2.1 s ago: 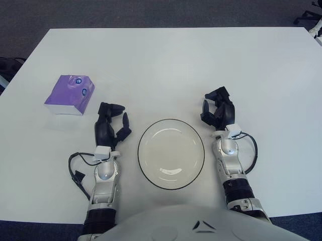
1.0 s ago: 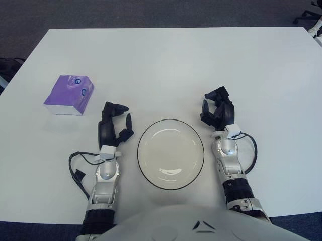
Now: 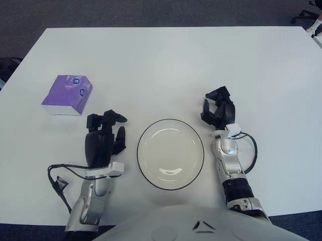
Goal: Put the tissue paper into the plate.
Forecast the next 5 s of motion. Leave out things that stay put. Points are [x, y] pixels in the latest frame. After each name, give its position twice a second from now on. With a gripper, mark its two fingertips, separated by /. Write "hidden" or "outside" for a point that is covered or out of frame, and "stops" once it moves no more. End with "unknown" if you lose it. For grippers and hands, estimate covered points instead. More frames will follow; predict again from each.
purple tissue pack: [68, 94] [68, 94] [68, 94] [68, 94] [68, 94] [68, 94] [68, 94] [66, 91] [65, 89] [62, 87] [62, 87]
left gripper: [123, 127]/[127, 120] [112, 119]/[119, 113] [102, 114]/[109, 106] [94, 119]/[91, 102] [87, 120]/[86, 90] [83, 122]/[89, 77] [87, 119]/[92, 74] [84, 113]/[87, 70] [77, 109]/[80, 68] [65, 108]/[68, 66] [62, 110]/[63, 67]

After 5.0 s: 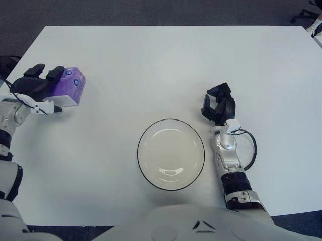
left gripper: [62, 110]/[63, 67] [65, 110]/[65, 67] [69, 110]/[67, 67] [74, 106]/[72, 62] [79, 99]/[80, 54] [86, 92]/[89, 44] [90, 93]/[93, 48] [94, 99]/[95, 60] [95, 99]/[93, 62] [96, 97]/[91, 59] [96, 96]/[89, 59]

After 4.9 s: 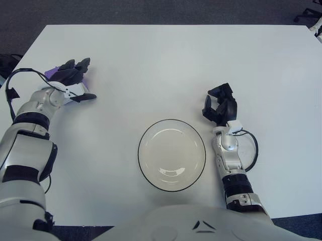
purple tissue pack: [66, 85] [64, 85] [59, 85] [51, 86] [50, 86] stops
left gripper: [96, 96]/[90, 58] [95, 94]/[88, 60] [90, 90]/[90, 71] [85, 89]/[89, 76] [84, 90]/[88, 76] [85, 90]/[89, 77] [89, 88]/[94, 80] [93, 76]/[97, 68] [80, 81]/[74, 38] [68, 85]/[59, 37] [50, 90]/[41, 47]

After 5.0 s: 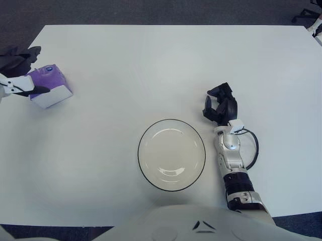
left gripper: [50, 90]/[41, 47] [52, 95]/[43, 58] [57, 96]/[47, 62] [68, 94]/[59, 61] [74, 94]/[65, 62] [81, 95]/[71, 63] [87, 95]/[77, 65] [84, 96]/[74, 64] [75, 95]/[64, 58] [74, 89]/[61, 47] [72, 88]/[60, 45]

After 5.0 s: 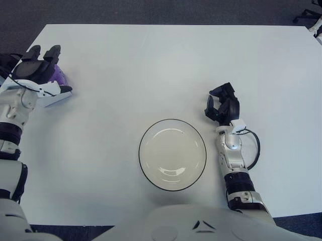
purple tissue pack: [48, 84] [48, 84] [49, 84] [49, 84] [49, 83] [50, 83] [52, 82] [55, 81] stops
left gripper: [72, 88]/[60, 45] [65, 95]/[49, 55] [62, 99]/[45, 62] [65, 99]/[49, 64] [67, 98]/[49, 64] [70, 97]/[53, 63] [77, 95]/[62, 61] [81, 93]/[67, 61] [81, 93]/[68, 62] [80, 93]/[69, 64] [79, 93]/[71, 66]

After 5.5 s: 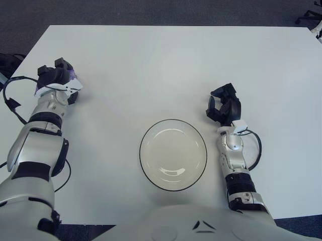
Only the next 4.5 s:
purple tissue pack: [57, 82] [57, 82] [56, 82] [53, 79] [58, 68] [73, 70] [80, 73] stops
left gripper: [77, 92]/[72, 68] [77, 92]/[72, 69] [76, 91]/[73, 70] [74, 87]/[73, 71] [75, 76]/[78, 63] [80, 65]/[85, 55] [96, 61]/[103, 52] [114, 65]/[124, 58] [110, 65]/[117, 55] [104, 64]/[102, 39]

